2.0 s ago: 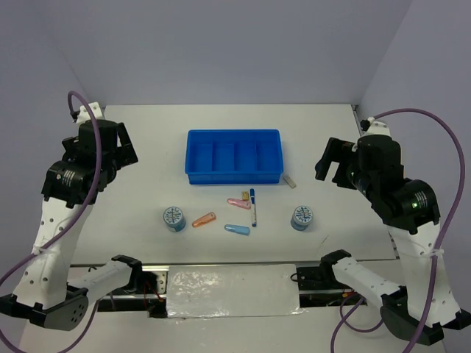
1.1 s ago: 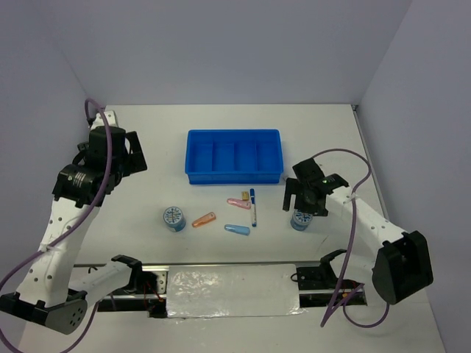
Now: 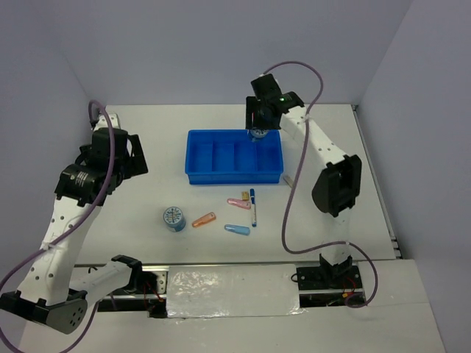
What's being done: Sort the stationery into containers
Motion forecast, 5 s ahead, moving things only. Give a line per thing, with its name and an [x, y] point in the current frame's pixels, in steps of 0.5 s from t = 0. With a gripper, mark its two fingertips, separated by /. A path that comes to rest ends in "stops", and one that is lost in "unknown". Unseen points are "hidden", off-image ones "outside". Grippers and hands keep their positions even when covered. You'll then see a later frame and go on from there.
blue round jar with patterned lid: [258, 132] [270, 145] stops
blue round jar with patterned lid: [174, 219] [174, 219] [174, 219] [174, 219] [174, 218] [180, 208] [250, 160] [270, 161] stops
robot's left gripper: [108, 169]/[139, 162] [133, 189]/[161, 186] [150, 198]/[175, 195] [162, 208]/[186, 205] [159, 217]/[184, 213] [165, 203]/[185, 200] [239, 151]/[256, 153] [259, 155]/[276, 158] [254, 146]/[276, 149] [150, 119]/[176, 111] [140, 159]/[167, 155]
robot's right gripper: [251, 127]/[269, 127] [262, 140]/[280, 139] [257, 137]/[279, 135] [260, 137]/[283, 136] [259, 148]/[283, 146] [264, 148]/[288, 148] [300, 142]/[326, 150] [303, 150]/[330, 158] [285, 160]/[310, 163] [245, 205]/[258, 204] [249, 215]/[257, 214]

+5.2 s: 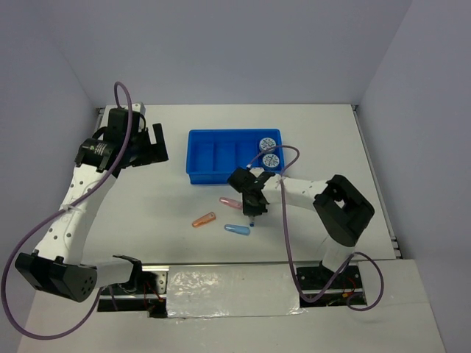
white marker with blue cap: [252, 207] [256, 169] [249, 159] hidden hidden hidden [241, 158] stops
small yellow eraser: hidden [245, 196] [245, 196] hidden hidden [245, 196] hidden [222, 152] stops
robot's left gripper: [139, 159]/[166, 155] [138, 163]/[166, 158] [143, 177]/[169, 174] [142, 180]/[168, 177] [143, 181]/[169, 178] [143, 181]/[169, 178] [144, 178]/[170, 175] [145, 177]/[171, 174] [145, 178]/[171, 175] stops
robot's right gripper: [253, 214]/[253, 214] [253, 178]/[256, 179] [245, 154]/[249, 154] [245, 162]/[254, 161] [243, 198]/[252, 196] [242, 197]/[246, 196] [226, 161]/[230, 160] [221, 147]/[237, 146] [298, 162]/[313, 167] [290, 182]/[303, 185] [288, 182]/[299, 183]

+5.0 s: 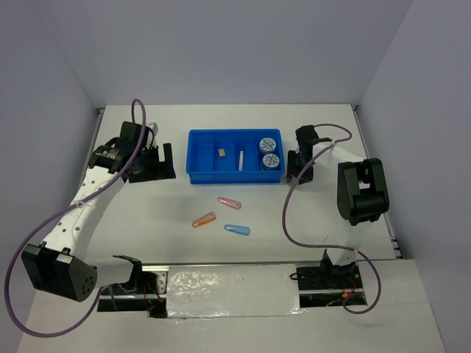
grey rectangular eraser: [291, 180] [291, 176] [269, 159] [226, 149] [222, 168] hidden [222, 168] stops
orange highlighter: [204, 219] [204, 219] [204, 219] [204, 219] [204, 219] [204, 219] [202, 220] [200, 190] [200, 147] [203, 155] [205, 162]
robot's left gripper: [149, 179]/[174, 176] [149, 177]/[175, 174] [149, 181]/[174, 178] [162, 190]/[186, 190] [179, 198]/[201, 204] [191, 210]/[211, 220] [196, 218]/[206, 223] [188, 219]/[195, 221] [196, 142]/[203, 142] [190, 150]/[208, 149] [178, 145]/[201, 141]
robot's right gripper: [288, 182]/[299, 183] [288, 184]/[291, 184] [263, 148]/[266, 148] [225, 150]/[230, 150] [222, 138]/[237, 138] [250, 149]/[265, 146] [257, 156]/[273, 151] [260, 156]/[277, 150] [252, 182]/[266, 175] [236, 223]/[246, 210] [234, 233]/[243, 220]

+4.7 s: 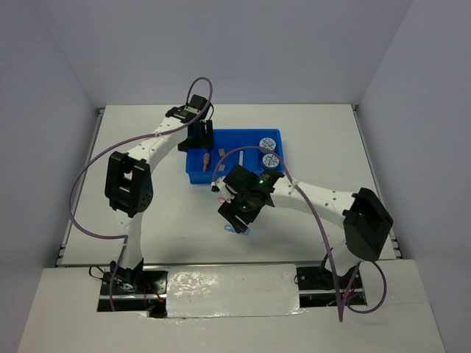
light blue highlighter: [237, 229] [237, 229] [218, 224] [189, 139] [200, 163] hidden hidden [202, 170] hidden [202, 170] [202, 170]
pink highlighter: [230, 203] hidden hidden [230, 203] [230, 203] [230, 203] [230, 203] [226, 210] hidden hidden [197, 159]
robot's left gripper: [188, 151]/[208, 150] [166, 135]/[190, 129] [140, 154]/[165, 146] [136, 158]/[163, 151] [142, 179]/[167, 172] [203, 201]/[227, 191] [223, 203]/[241, 193] [228, 213]/[233, 210] [209, 207]/[217, 205] [198, 145]/[205, 144] [188, 151]/[207, 150]
robot's right gripper: [237, 231]/[247, 218] [235, 237]/[243, 225] [217, 228]/[221, 223] [192, 143]/[198, 142] [193, 152]/[209, 151] [265, 145]/[286, 147] [275, 179]/[295, 178] [276, 174]/[296, 170] [271, 170]/[291, 167] [266, 167]/[286, 166] [268, 171]/[288, 171]

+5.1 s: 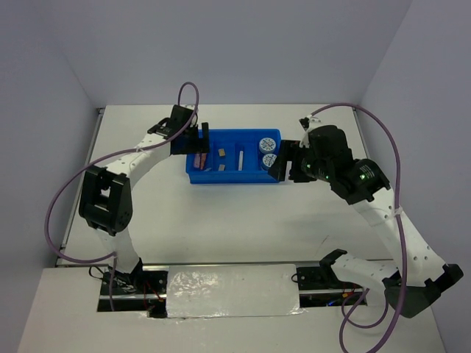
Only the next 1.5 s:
robot's left gripper: [187, 152]/[209, 150] [154, 132]/[181, 128] [104, 184]/[133, 173] [100, 187]/[130, 176]
robot's right gripper: [269, 171]/[289, 171] [300, 157]/[330, 158] [349, 183]/[380, 193] [347, 184]/[378, 194]

